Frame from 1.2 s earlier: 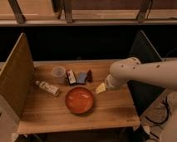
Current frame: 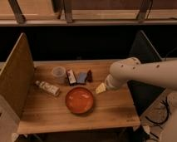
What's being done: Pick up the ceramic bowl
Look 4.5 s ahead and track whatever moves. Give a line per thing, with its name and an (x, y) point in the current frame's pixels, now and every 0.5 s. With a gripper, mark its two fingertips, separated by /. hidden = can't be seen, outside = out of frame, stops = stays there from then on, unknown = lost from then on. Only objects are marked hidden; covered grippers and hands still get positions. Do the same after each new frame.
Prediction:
orange ceramic bowl: (80, 100) (80, 100) (80, 100) (80, 100) (79, 100) (79, 100) (79, 99) (79, 101) (81, 105) (89, 102)
robot's right gripper: (98, 93)/(117, 89) (98, 93)/(117, 89) (98, 94)/(117, 89) (94, 107)/(111, 104) (90, 110)/(106, 106) (88, 106)/(104, 102) (87, 107)/(100, 104) (90, 104)/(94, 102) (93, 101)/(94, 101) (102, 96)/(104, 96)

